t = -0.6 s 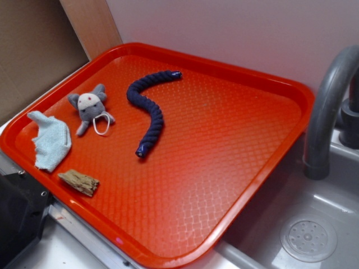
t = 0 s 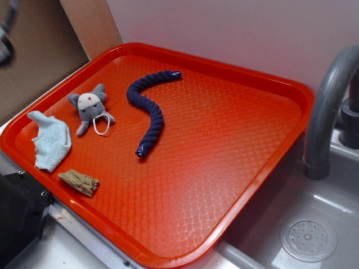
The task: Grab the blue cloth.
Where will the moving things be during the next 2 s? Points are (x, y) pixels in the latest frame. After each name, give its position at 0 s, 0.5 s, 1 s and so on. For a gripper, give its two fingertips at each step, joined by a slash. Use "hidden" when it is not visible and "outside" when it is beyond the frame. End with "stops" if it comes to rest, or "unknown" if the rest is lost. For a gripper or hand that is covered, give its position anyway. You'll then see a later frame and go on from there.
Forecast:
black robot gripper: outside (63, 119)/(27, 107) (77, 145)/(45, 129) (80, 161)/(57, 144) (71, 155)/(61, 148)

